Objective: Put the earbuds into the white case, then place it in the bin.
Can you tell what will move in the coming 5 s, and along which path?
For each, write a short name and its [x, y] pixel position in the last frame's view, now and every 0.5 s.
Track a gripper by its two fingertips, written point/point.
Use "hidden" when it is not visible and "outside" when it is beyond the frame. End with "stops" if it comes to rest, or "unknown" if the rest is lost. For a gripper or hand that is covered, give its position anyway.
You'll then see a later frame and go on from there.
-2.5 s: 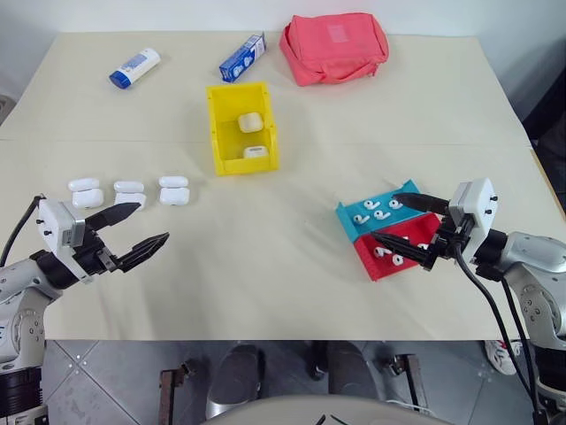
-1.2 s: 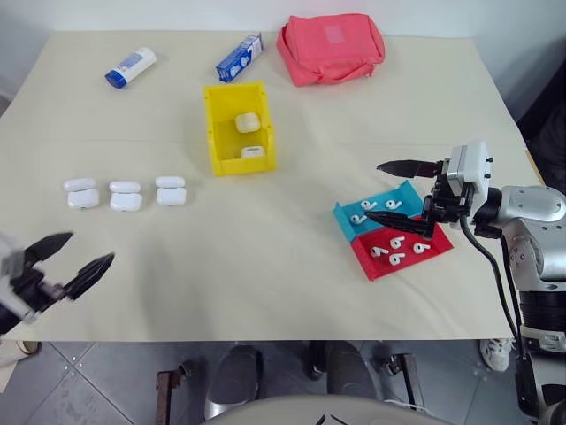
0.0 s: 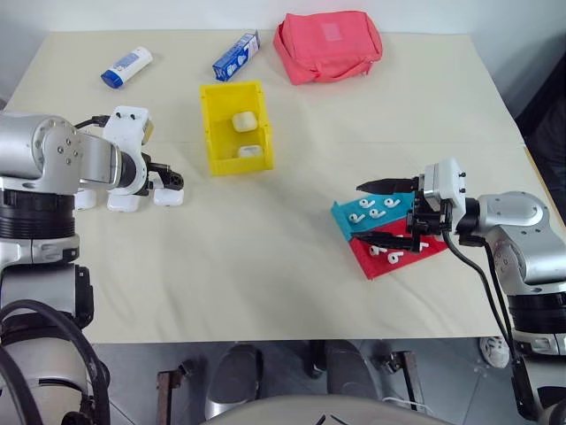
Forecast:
white earbud charging case: [168, 191] [168, 191] [168, 191] [168, 191] [168, 192] [167, 192] [221, 185] [292, 174] [359, 173] [357, 154] [364, 178]
left gripper: [173, 176]/[181, 184] [173, 182]/[182, 199] [178, 184]/[187, 205] [173, 183]/[188, 203] [166, 183]/[186, 200] [164, 181]/[181, 199] [223, 171]/[235, 198] [297, 159]/[305, 195] [369, 158]/[373, 200] [364, 140]/[370, 177] [371, 164]/[378, 200]
right gripper: [356, 188]/[350, 234] [357, 194]/[349, 239] [356, 197]/[348, 241] [357, 196]/[349, 240] [360, 195]/[351, 239] [362, 194]/[352, 238] [381, 192]/[365, 237] [404, 191]/[381, 236] [422, 193]/[391, 237] [428, 211]/[394, 254] [427, 214]/[396, 258]

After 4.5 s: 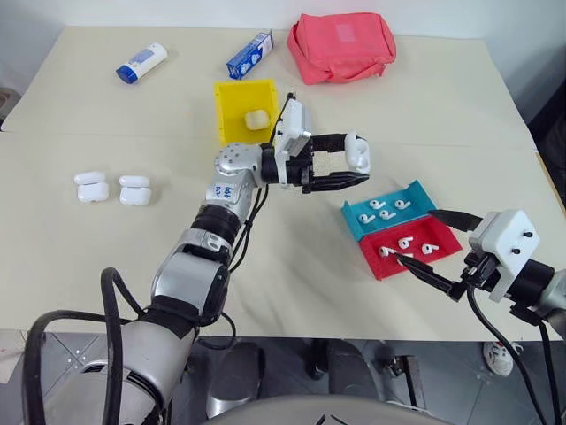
white earbud charging case: [357, 154] [364, 178] [338, 217] [340, 229] [340, 232] [340, 235] [339, 236] [336, 237] [337, 237] [337, 231] [336, 224]
white earbud: [430, 249] [427, 248] [431, 249] [432, 250] [431, 249] [430, 248] [429, 248] [428, 247] [429, 240] [395, 226] [361, 211]
left gripper: [364, 140]/[370, 177] [371, 164]/[378, 200] [345, 201]/[349, 238] [348, 213]/[352, 251] [347, 216]/[352, 254] [347, 218]/[352, 257] [346, 219]/[352, 258] [343, 220]/[349, 259] [344, 220]/[350, 259] [344, 214]/[350, 254] [343, 208]/[349, 249]
right gripper: [428, 211]/[394, 254] [427, 214]/[396, 258] [440, 242]/[420, 282] [435, 251]/[427, 272] [434, 245]/[428, 267] [433, 238]/[428, 261] [428, 238]/[425, 258] [424, 240]/[422, 253] [424, 233]/[423, 245] [391, 217]/[388, 231] [357, 202]/[353, 216]

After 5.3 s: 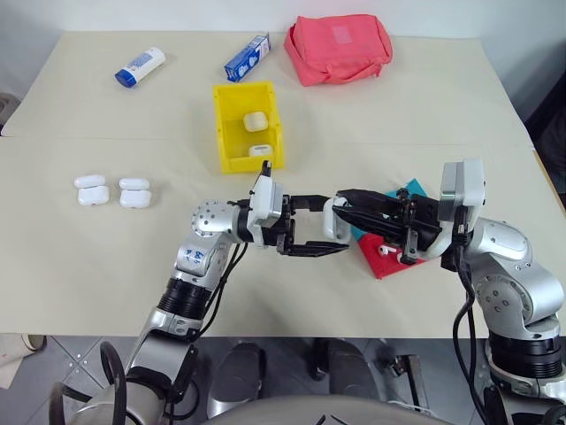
white earbud charging case: [336, 220] [336, 221] [336, 223] [332, 219] [329, 209] [328, 202] [325, 197] [320, 193] [312, 192] stops
white earbud: [341, 203] [342, 206] [344, 212] [338, 209] [335, 200] [333, 192] [330, 188] [324, 184] [315, 183] stops
left gripper: [343, 204]/[348, 246] [343, 205]/[348, 247] [343, 206]/[349, 249] [341, 202]/[344, 244] [340, 193]/[343, 234] [338, 186]/[342, 225] [335, 181]/[340, 220] [329, 177]/[335, 216] [319, 176]/[328, 214] stops
right gripper: [337, 192]/[332, 207] [338, 196]/[334, 211] [340, 203]/[337, 218] [341, 193]/[336, 219] [351, 192]/[346, 221] [434, 207]/[413, 238] [500, 220]/[464, 254] [483, 212]/[452, 246] [420, 189]/[404, 220] [389, 181]/[380, 204] [374, 181]/[367, 201]

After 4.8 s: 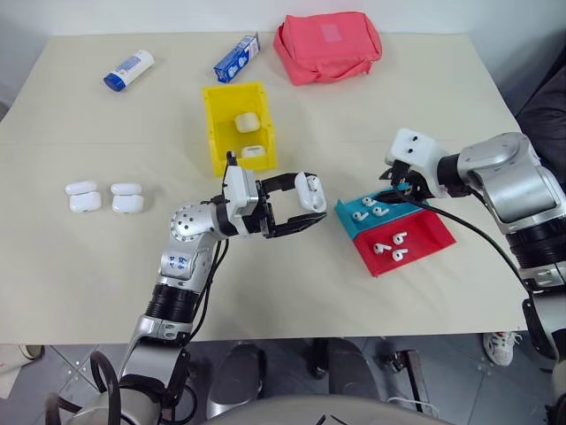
white earbud charging case: [310, 193] [310, 193] [309, 193] [308, 195] [306, 194] [306, 194] [308, 193] [319, 188] [322, 184] [320, 181] [318, 180]
white earbud: [314, 183] [313, 183] [313, 183] [311, 186] [310, 185] [310, 185] [311, 184] [324, 179] [327, 175] [325, 172] [324, 171]
white earbud: [370, 202] [370, 202] [370, 202] [370, 202] [370, 202] [369, 201] [365, 166] [351, 155] [337, 161] [331, 170] [328, 178]
left gripper: [317, 175]/[327, 214] [316, 175]/[327, 213] [315, 175]/[326, 214] [315, 178]/[325, 216] [312, 177]/[323, 214] [312, 177]/[323, 214] [314, 176]/[325, 214] [327, 172]/[335, 209] [332, 168]/[338, 206] stops
right gripper: [379, 178]/[372, 197] [371, 184]/[365, 204] [368, 188]/[363, 207] [369, 189]/[363, 208] [368, 191]/[363, 208] [366, 195]/[363, 206] [363, 161]/[359, 173] [348, 147]/[343, 161] [335, 153]/[329, 167] [331, 164]/[325, 177] [328, 173]/[321, 185]

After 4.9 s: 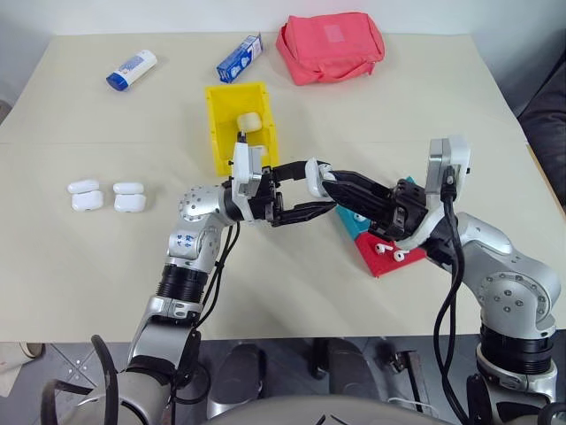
white earbud charging case: [318, 180] [318, 182] [318, 182] [315, 183] [308, 187] [310, 190] [310, 190] [311, 190] [312, 188] [314, 178] [315, 193]
white earbud: [324, 171] [324, 174] [322, 174] [320, 175] [312, 179] [315, 182] [316, 182] [316, 182] [317, 180] [319, 170] [319, 185]
white earbud: [328, 176] [325, 185] [325, 185] [323, 186] [316, 189] [317, 194] [317, 194] [318, 194] [319, 193] [321, 187] [320, 201]
left gripper: [330, 165]/[336, 204] [329, 167]/[333, 205] [328, 168]/[332, 205] [325, 169]/[329, 206] [316, 174]/[322, 209] [318, 177]/[324, 212] [319, 177]/[325, 212] [320, 177]/[325, 212] [322, 173]/[326, 211] [324, 163]/[329, 202] [321, 179]/[324, 214]
right gripper: [328, 171]/[322, 183] [325, 180]/[319, 190] [325, 180]/[319, 190] [323, 181]/[317, 190] [317, 185]/[310, 194] [317, 189]/[311, 199] [318, 189]/[312, 199] [320, 188]/[313, 200] [328, 188]/[316, 203] [338, 194]/[326, 210] [354, 177]/[342, 195]

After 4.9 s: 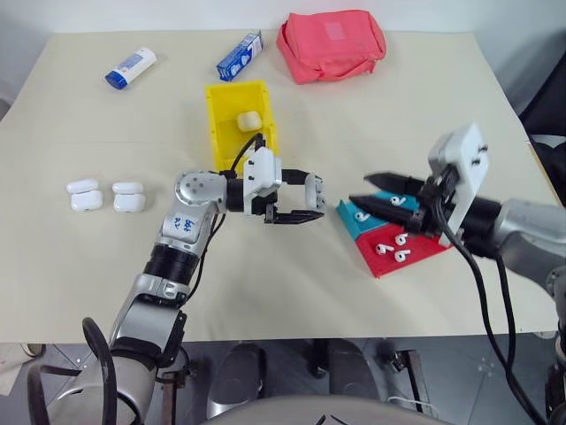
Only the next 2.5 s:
white earbud charging case: [315, 193] [316, 192] [312, 168] [287, 105] [268, 112] [256, 135]
left gripper: [321, 179]/[324, 214] [319, 178]/[324, 214] [316, 153]/[322, 188] [282, 96]/[303, 115] [266, 66]/[296, 93] [258, 32]/[291, 78]
right gripper: [363, 177]/[349, 197] [317, 176]/[312, 185] [358, 168]/[356, 173] [405, 156]/[388, 186] [422, 145]/[398, 184] [432, 137]/[408, 180]

